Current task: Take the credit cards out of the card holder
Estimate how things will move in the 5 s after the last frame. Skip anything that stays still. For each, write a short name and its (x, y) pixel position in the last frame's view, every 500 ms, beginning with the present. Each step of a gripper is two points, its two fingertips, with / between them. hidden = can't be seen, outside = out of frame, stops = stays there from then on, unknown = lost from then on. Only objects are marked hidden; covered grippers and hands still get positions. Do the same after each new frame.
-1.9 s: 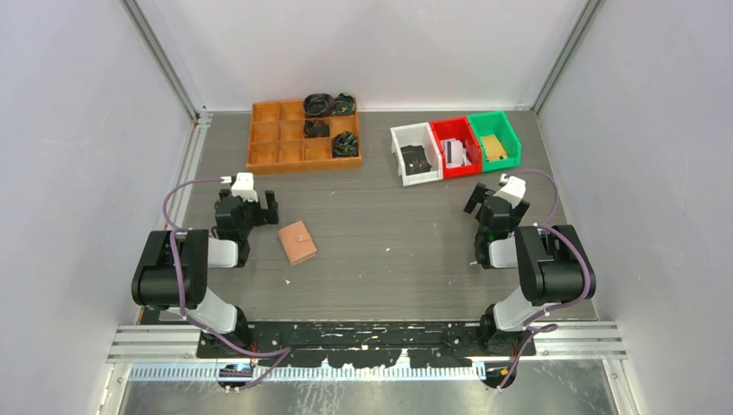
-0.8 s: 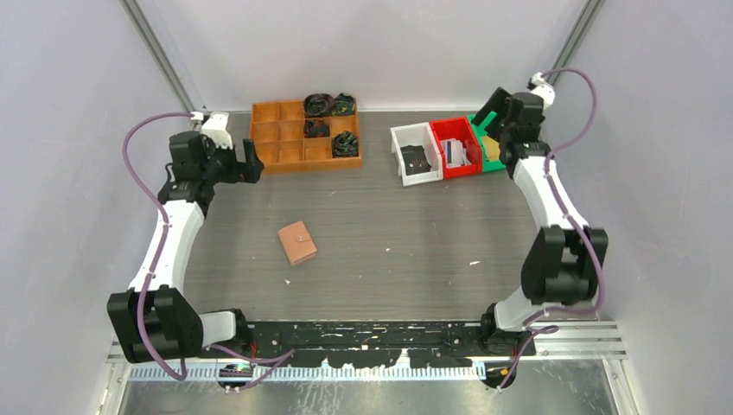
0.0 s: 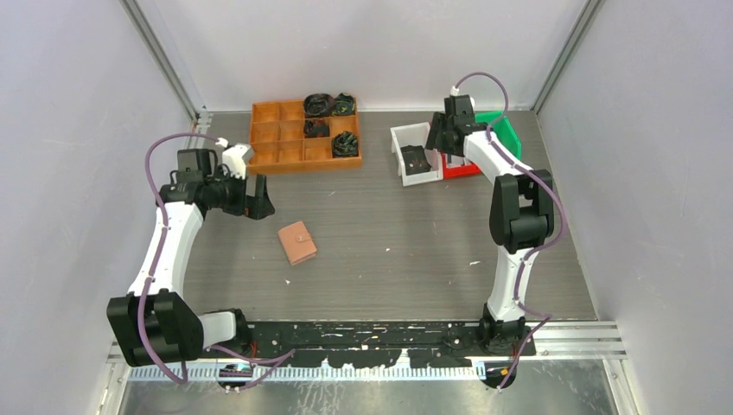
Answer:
white bin: (416, 154) (415, 148) (404, 176) (385, 192) (367, 204) (361, 197) stops
red bin: (456, 148) (457, 155) (448, 180) (429, 193) (412, 204) (406, 197) stops
green bin: (495, 141) (499, 159) (493, 183) (475, 195) (457, 204) (450, 197) stops
left gripper: (261, 175)/(274, 211) (262, 180)/(273, 217) (262, 181)/(273, 218) (262, 182)/(271, 219) (261, 183)/(270, 220) (261, 183)/(269, 220) (242, 170)/(252, 208) (233, 164)/(246, 203) (231, 163)/(248, 202) (231, 163)/(252, 203) (233, 167)/(258, 207)
right gripper: (428, 148)/(438, 115) (432, 155)/(436, 146) (422, 186)/(427, 179) (402, 202)/(408, 196) (384, 215)/(390, 209) (377, 211)/(384, 205) (279, 256)/(317, 202) (283, 269)/(314, 217) (285, 269)/(312, 220) (286, 266)/(311, 220) (284, 257)/(299, 220)

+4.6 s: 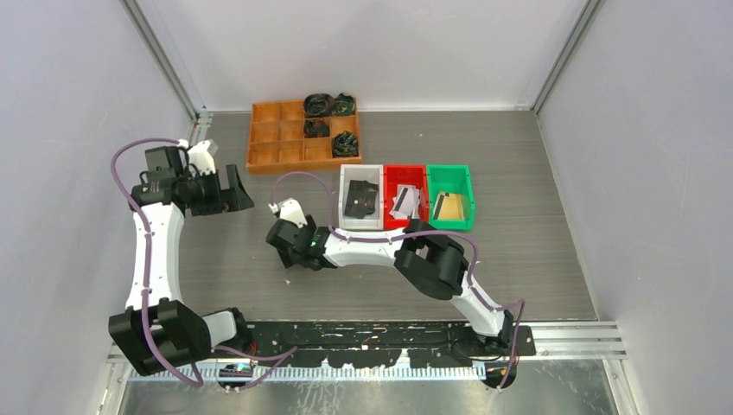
tan leather card holder: hidden hidden (286, 233) (283, 221) (284, 216) (313, 258) (313, 259) (313, 259) (310, 249) (304, 214) (295, 180)
left gripper: (231, 165)/(253, 205) (234, 168)/(260, 207) (237, 171)/(267, 210) (257, 197)/(276, 225) (276, 221)/(283, 238) (272, 227)/(277, 236) (269, 227)/(275, 243) (268, 230)/(274, 250) (270, 232)/(276, 249) (278, 214)/(284, 224) (290, 189)/(293, 194)
right gripper: (287, 266)/(310, 220) (283, 253)/(294, 220) (278, 241)/(279, 219) (282, 222)/(283, 206) (284, 204)/(289, 194) (272, 201)/(299, 201) (294, 236)/(316, 233) (309, 253)/(323, 250) (311, 242)/(318, 243) (306, 208)/(310, 213) (300, 173)/(303, 178)

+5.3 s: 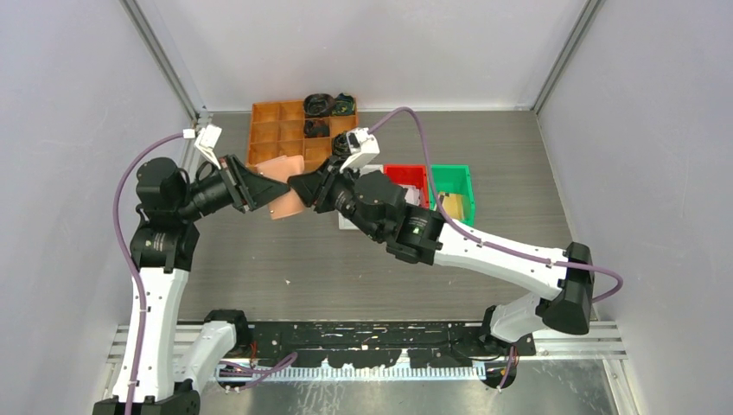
tan leather card holder: (282, 187) (286, 213) (287, 214) (286, 213) (283, 214) (286, 191) (290, 180) (286, 179) stops
left gripper: (287, 185)/(290, 189) (289, 215)/(290, 220) (289, 214)/(290, 219) (287, 214)/(287, 219) (282, 215)/(285, 222) (273, 200)/(286, 223) (271, 207)/(285, 227) (275, 209)/(283, 218) (276, 209)/(282, 216) stops
right gripper: (287, 179)/(291, 186) (310, 162)/(311, 166) (309, 188)/(310, 200) (307, 194)/(306, 207) (288, 205)/(289, 209) (290, 184)/(291, 188) (295, 174)/(296, 179) (290, 173)/(291, 178) stops

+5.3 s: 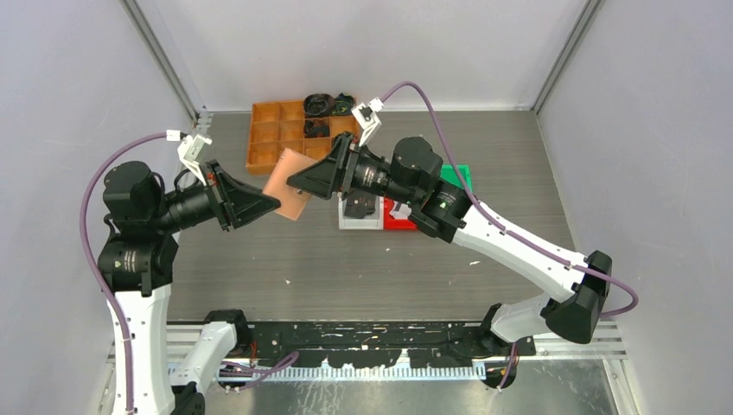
tan leather card holder: (291, 183) (298, 178) (293, 184) (289, 190) (280, 189) (269, 189) (267, 191) (266, 193) (269, 193) (283, 196) (292, 200)
left gripper: (279, 201)/(281, 205) (283, 193)/(284, 197) (282, 198)/(284, 202) (282, 203)/(283, 207) (273, 204)/(275, 208) (261, 205)/(263, 210) (261, 205)/(263, 210) (259, 206)/(261, 211) (263, 207)/(265, 212) (274, 210)/(276, 214) (281, 213)/(282, 218)
right gripper: (286, 179)/(287, 183) (304, 175)/(306, 180) (300, 176)/(301, 181) (296, 177)/(297, 182) (287, 186)/(288, 191) (265, 206)/(266, 212) (266, 196)/(267, 201) (269, 198)/(270, 203) (282, 204)/(283, 207) (297, 209)/(299, 214) (306, 212)/(308, 218)

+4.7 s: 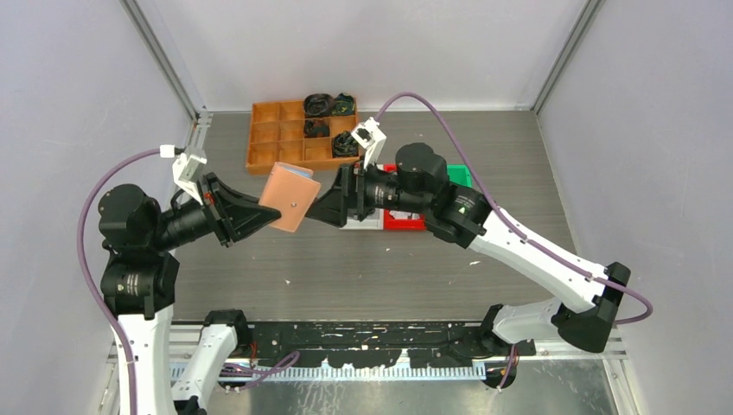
tan leather card holder: (290, 197) (293, 202) (308, 205) (307, 229) (309, 264) (295, 282) (283, 290) (284, 288) (287, 268) (287, 243) (286, 223)
left gripper: (279, 211)/(281, 216) (282, 215)/(283, 220) (268, 203)/(289, 233) (265, 228)/(280, 273) (271, 226)/(284, 274) (280, 238)/(275, 294) (279, 254)/(271, 298) (278, 267)/(273, 283) (285, 263)/(284, 268) (280, 245)/(280, 250) (276, 230)/(277, 235)
right gripper: (305, 211)/(306, 217) (307, 212)/(309, 219) (295, 219)/(296, 223) (307, 232)/(310, 237) (311, 257)/(315, 262) (296, 278)/(301, 282) (272, 291)/(276, 296) (276, 275)/(279, 294) (296, 234)/(295, 276) (312, 228)/(309, 264) (322, 220)/(319, 253)

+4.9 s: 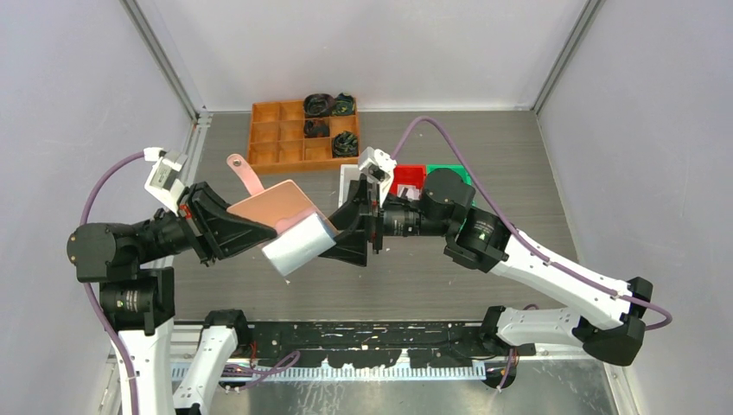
left gripper: (276, 230)/(277, 235) (276, 230)/(277, 235) (276, 233)/(277, 237) (273, 220)/(279, 257) (265, 223)/(276, 267) (256, 235)/(272, 270) (254, 231)/(265, 260) (254, 221)/(259, 242) (255, 210)/(257, 219) (258, 209)/(259, 217) (262, 211)/(262, 221)
right gripper: (324, 222)/(320, 255) (312, 210)/(317, 245) (306, 202)/(311, 234) (308, 201)/(312, 219) (309, 200)/(312, 212) (308, 200)/(312, 211) (305, 201)/(309, 212) (304, 204)/(304, 221) (305, 209)/(297, 237) (315, 206)/(303, 239) (327, 201)/(311, 237)

